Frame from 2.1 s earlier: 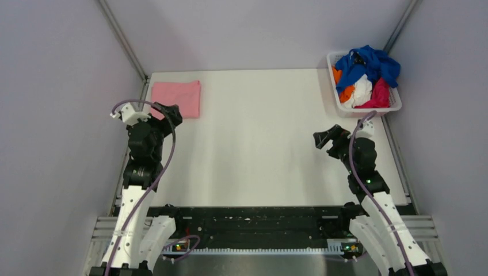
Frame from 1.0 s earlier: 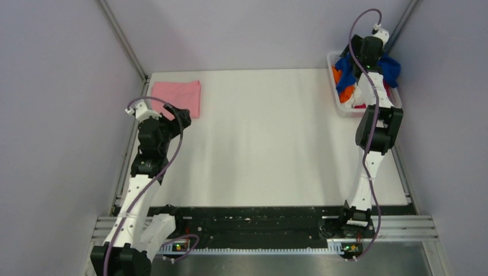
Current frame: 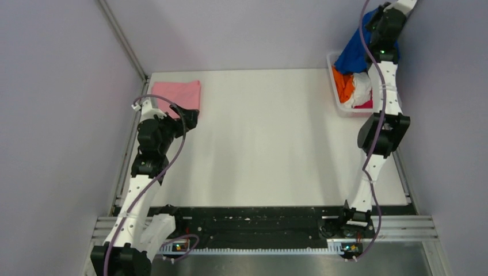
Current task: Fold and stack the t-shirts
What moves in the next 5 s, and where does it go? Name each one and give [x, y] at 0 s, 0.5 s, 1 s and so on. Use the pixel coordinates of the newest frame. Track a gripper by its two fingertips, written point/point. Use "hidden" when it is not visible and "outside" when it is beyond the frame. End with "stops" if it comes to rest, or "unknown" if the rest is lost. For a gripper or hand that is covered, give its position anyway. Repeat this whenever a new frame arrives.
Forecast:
blue printed t-shirt: [368, 44] [326, 43] [260, 107] [252, 153] [252, 153] [253, 152] [254, 151] [257, 142] [252, 121] [239, 103] [246, 93]
robot's left gripper: [181, 119]/[197, 110] [176, 127]/[192, 118] [170, 137]/[186, 125] [183, 147]/[198, 134] [198, 178]/[216, 167] [198, 188]/[215, 179] [218, 180]/[218, 180] [219, 154]/[219, 154] [202, 78]/[202, 78] [145, 44]/[145, 44] [160, 24]/[160, 24]
robot's right gripper: [374, 14]/[375, 14] outside [262, 82]/[262, 83] [306, 120]/[325, 127] [286, 152]/[307, 155] [267, 180]/[288, 178] [278, 176]/[279, 176] [297, 158]/[297, 158] [318, 91]/[319, 92] [352, 46]/[353, 46] [333, 28]/[333, 28]

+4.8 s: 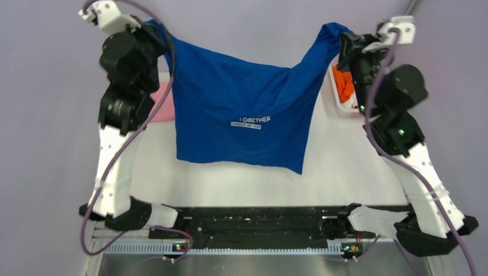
blue printed t-shirt: [244, 103] [250, 76] [255, 95] [259, 133] [259, 134] [258, 133] [255, 149] [258, 149] [256, 149] [258, 148] [266, 154]
robot's left gripper: [151, 25]/[151, 25] [164, 14]/[164, 14] [171, 92]/[171, 92] [184, 147]/[197, 139] [214, 117]/[233, 110] [226, 155]/[244, 149] [273, 187]/[290, 188] [255, 151]/[273, 149] [218, 141]/[235, 133] [216, 152]/[233, 143] [227, 186]/[246, 180]
robot's right gripper: [344, 30]/[344, 30] [335, 4]/[336, 4] [344, 69]/[344, 69] [326, 131]/[345, 134] [302, 136]/[324, 140] [293, 145]/[314, 148] [268, 116]/[287, 114] [288, 114]/[310, 114] [275, 154]/[296, 155] [292, 141]/[311, 147] [306, 126]/[325, 132]

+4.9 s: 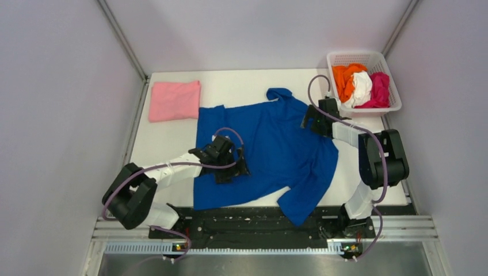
robot's left gripper: [231, 182]/[249, 175] [219, 164]/[239, 159] [211, 140]/[229, 132] [204, 133]/[221, 124] [199, 134]/[216, 125] [199, 134]/[216, 126] [199, 134]/[216, 126] [199, 134]/[216, 126] [198, 134]/[216, 126] [196, 134]/[214, 126] [200, 135]/[218, 127]
robot's right gripper: [304, 126]/[323, 133] [303, 121]/[323, 123] [284, 107]/[299, 94] [288, 100]/[301, 87] [309, 73]/[328, 67] [285, 93]/[302, 88] [271, 89]/[284, 90] [266, 92]/[280, 94] [256, 66]/[270, 70] [271, 85]/[290, 86] [282, 121]/[301, 124]

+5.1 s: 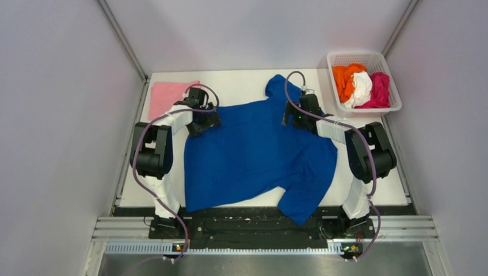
blue printed t-shirt: [262, 150] [265, 138] [266, 134] stops
robot's left gripper: [201, 135]/[218, 126] [206, 109]/[221, 100] [210, 106]/[226, 97] [185, 161]/[203, 148] [178, 183]/[191, 171] [184, 177]/[192, 168] [190, 169]/[194, 165] stops
robot's right gripper: [283, 121]/[302, 124] [294, 109]/[311, 115] [297, 103]/[316, 106] [307, 132]/[326, 140] [305, 152]/[325, 159] [309, 157]/[330, 165] [309, 158]/[330, 165] [310, 160]/[331, 167] [286, 184]/[307, 181] [287, 204]/[304, 199] [291, 202]/[295, 201]

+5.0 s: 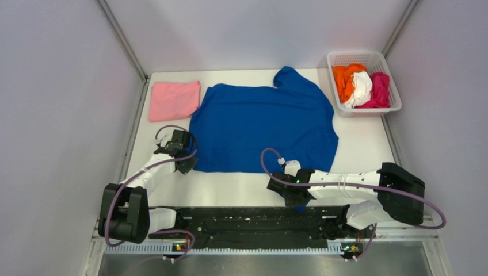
blue printed t-shirt: [266, 131] [267, 128] [267, 104] [260, 104] [254, 124] [254, 138] [261, 137] [261, 138] [261, 144] stops
robot's left gripper: [192, 166]/[192, 166] [191, 153]/[191, 153] [172, 96]/[172, 96] [116, 53]/[116, 53] [115, 48]/[115, 48] [185, 80]/[185, 80] [198, 82]/[198, 82] [197, 92]/[197, 92] [194, 103]/[194, 103] [184, 122]/[199, 112] [201, 111]/[218, 102]
robot's right gripper: [291, 202]/[295, 201] [306, 178]/[306, 178] [330, 104]/[330, 104] [402, 25]/[403, 25] [398, 25]/[398, 24] [332, 50]/[333, 50] [310, 79]/[310, 79] [316, 85]/[316, 85] [310, 119]/[311, 119] [298, 140]/[320, 134] [278, 126]/[298, 124]

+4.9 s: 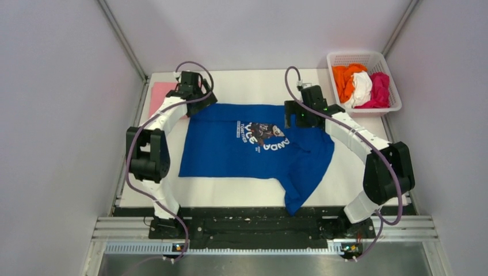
blue printed t-shirt: [261, 146] [260, 146] [259, 146] [259, 146] [266, 141] [270, 138] stops
robot's left gripper: [197, 111]/[214, 101] [202, 117]/[219, 108] [199, 118]/[216, 109] [202, 119]/[219, 110] [208, 119]/[223, 109] [213, 117]/[230, 108] [196, 152]/[214, 142] [189, 166]/[207, 155] [186, 169]/[204, 157] [187, 171]/[196, 161] [190, 167]/[194, 162]
robot's right gripper: [286, 124]/[307, 123] [269, 141]/[287, 138] [279, 134]/[299, 131] [285, 125]/[304, 127] [294, 108]/[312, 112] [301, 107]/[321, 108] [284, 166]/[305, 164] [271, 186]/[293, 182] [265, 183]/[287, 178] [287, 197]/[308, 191] [286, 197]/[307, 192]

